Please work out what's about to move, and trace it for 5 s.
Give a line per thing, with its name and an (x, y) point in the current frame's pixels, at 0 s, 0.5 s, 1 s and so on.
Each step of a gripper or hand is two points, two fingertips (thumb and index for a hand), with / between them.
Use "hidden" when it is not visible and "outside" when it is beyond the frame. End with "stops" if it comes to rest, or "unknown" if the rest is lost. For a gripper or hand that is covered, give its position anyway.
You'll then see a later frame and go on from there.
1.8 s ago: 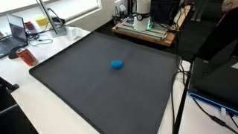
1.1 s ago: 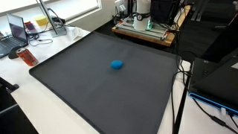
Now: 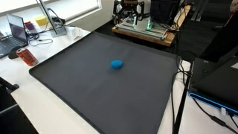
gripper: (119, 23)/(135, 24) (117, 35)/(132, 36) (119, 43)/(133, 42) (114, 44)/(127, 42) (108, 46)/(121, 43) (101, 46)/(113, 43) (98, 48)/(109, 44) (97, 47)/(108, 44) (96, 47)/(107, 47) (97, 49)/(110, 52) (102, 52)/(116, 58)

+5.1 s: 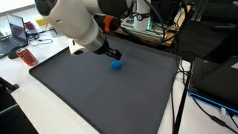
gripper: (103, 53)/(117, 59) (108, 54)/(122, 63) (114, 63)/(129, 71) (115, 63)/(129, 72) (119, 67)/(131, 78) (124, 67)/(133, 79) (124, 66)/(131, 80) (123, 61)/(129, 75) (118, 55)/(126, 67) (113, 50)/(124, 60) (109, 49)/(122, 55)

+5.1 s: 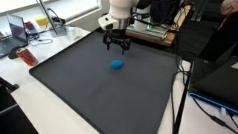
blue dough ball: (117, 65) (117, 65) (117, 65) (117, 65) (117, 65) (117, 64) (116, 62) (114, 52) (114, 32) hidden hidden
gripper: (109, 49)/(122, 54) (112, 50)/(126, 51) (111, 53)/(125, 54) (109, 61)/(123, 61) (108, 66)/(121, 66) (113, 67)/(121, 67) (116, 64)/(117, 64) (115, 56)/(115, 56) (114, 38)/(114, 38) (112, 15)/(112, 15) outside

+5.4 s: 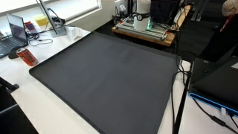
blue dough ball: hidden hidden hidden (89, 63) (72, 59) (68, 61) (64, 61) stops
gripper: outside outside outside outside outside outside (77, 7)/(75, 17) (74, 25)/(71, 36) (66, 37)/(61, 47) (65, 38)/(59, 49) (67, 44)/(60, 55)

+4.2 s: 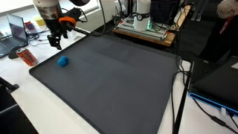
human hand: outside outside outside outside outside outside outside (209, 3)/(210, 15) (209, 7)/(210, 20) (211, 14)/(213, 28) (214, 19)/(212, 32)
gripper: (65, 38)/(59, 49) (66, 40)/(60, 50) (68, 47)/(61, 57) (70, 52)/(64, 63) (69, 52)/(66, 62) (66, 49)/(65, 59) (64, 48)/(66, 56) (62, 49)/(65, 54) (56, 46)/(60, 50) (48, 47)/(54, 50) (46, 47)/(52, 49)

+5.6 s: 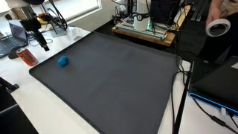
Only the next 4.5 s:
human hand: (216, 25)/(208, 34) (218, 29)/(208, 36) (219, 32)/(208, 37) (223, 33)/(210, 39) (233, 37)/(227, 44) (237, 40)/(234, 47) (237, 40)/(235, 47) (237, 40)/(233, 47) (235, 38)/(230, 46) (234, 37)/(228, 46)
gripper: (44, 47)/(48, 50) (46, 45)/(48, 49) (51, 44)/(51, 50) (54, 41)/(52, 49) (51, 41)/(49, 49) (47, 43)/(46, 53) (48, 46)/(49, 57) (53, 52)/(54, 63) (56, 54)/(58, 65) (59, 56)/(62, 67)

